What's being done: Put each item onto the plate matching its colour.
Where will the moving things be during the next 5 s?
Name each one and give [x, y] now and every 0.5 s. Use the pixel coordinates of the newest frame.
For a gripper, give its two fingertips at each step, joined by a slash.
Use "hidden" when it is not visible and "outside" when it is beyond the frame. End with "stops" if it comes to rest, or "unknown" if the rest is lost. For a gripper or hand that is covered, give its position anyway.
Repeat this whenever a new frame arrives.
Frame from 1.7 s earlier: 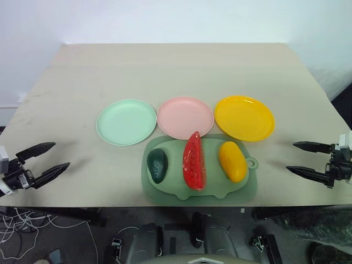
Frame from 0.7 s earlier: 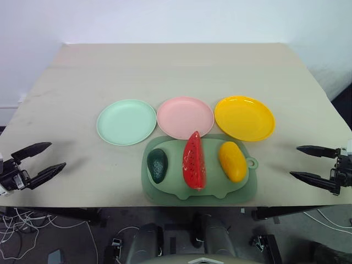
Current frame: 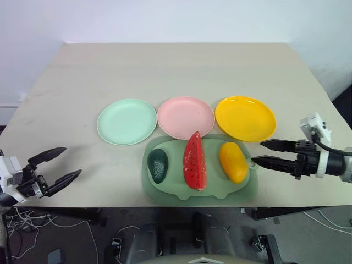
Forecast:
yellow mango: [233, 161] [234, 162] [234, 159] [243, 137] [254, 113] stops
red watermelon slice: [194, 162] [194, 162] [194, 162] [194, 162] [194, 162] [194, 162] [194, 163] [195, 163] [195, 164] [197, 146] [199, 122]
left gripper: [67, 148]/[82, 169] [75, 150]/[91, 171] [81, 151]/[98, 171] [83, 148]/[99, 168] [83, 147]/[100, 166] [86, 148]/[101, 167] [89, 148]/[104, 167] [94, 148]/[108, 168] [98, 148]/[112, 169] stops
right gripper: [260, 143]/[251, 159] [243, 149]/[233, 163] [234, 150]/[222, 163] [239, 132]/[229, 143] [247, 109]/[240, 117] [247, 102]/[234, 111] [234, 110]/[219, 119] [213, 131]/[200, 141] [191, 153]/[181, 162] [194, 136]/[184, 145] [196, 115]/[186, 123]

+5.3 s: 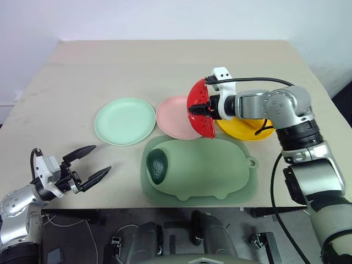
red watermelon slice: [200, 108] [192, 113] [190, 108] [189, 108] [191, 109] stops
dark green avocado: [157, 165] [157, 165] [157, 165] [157, 165] [157, 165] [157, 165] [159, 165] [163, 166] [165, 169] [159, 155] [146, 133]
left gripper: [97, 146]/[111, 167] [95, 148]/[110, 168] [95, 147]/[110, 168] [93, 145]/[106, 169] [111, 140]/[117, 165] [139, 133]/[138, 160] [161, 141]/[154, 167] [170, 150]/[159, 175] [172, 157]/[160, 181] [161, 144]/[157, 166] [144, 124]/[149, 143]
right gripper: [197, 102]/[188, 109] [188, 108]/[179, 115] [200, 92]/[191, 95] [244, 117]/[236, 135] [258, 130]/[251, 155] [257, 136]/[251, 162] [255, 140]/[247, 164] [257, 142]/[248, 165] [258, 140]/[247, 163] [255, 138]/[244, 161] [251, 137]/[241, 160]

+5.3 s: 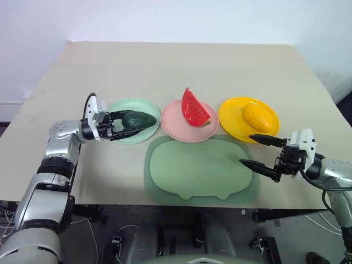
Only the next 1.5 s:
dark green avocado: [139, 120] [123, 121] [119, 122] [119, 122]
left gripper: [134, 112]/[145, 129] [119, 110]/[131, 127] [106, 111]/[118, 129] [52, 129]/[71, 147]

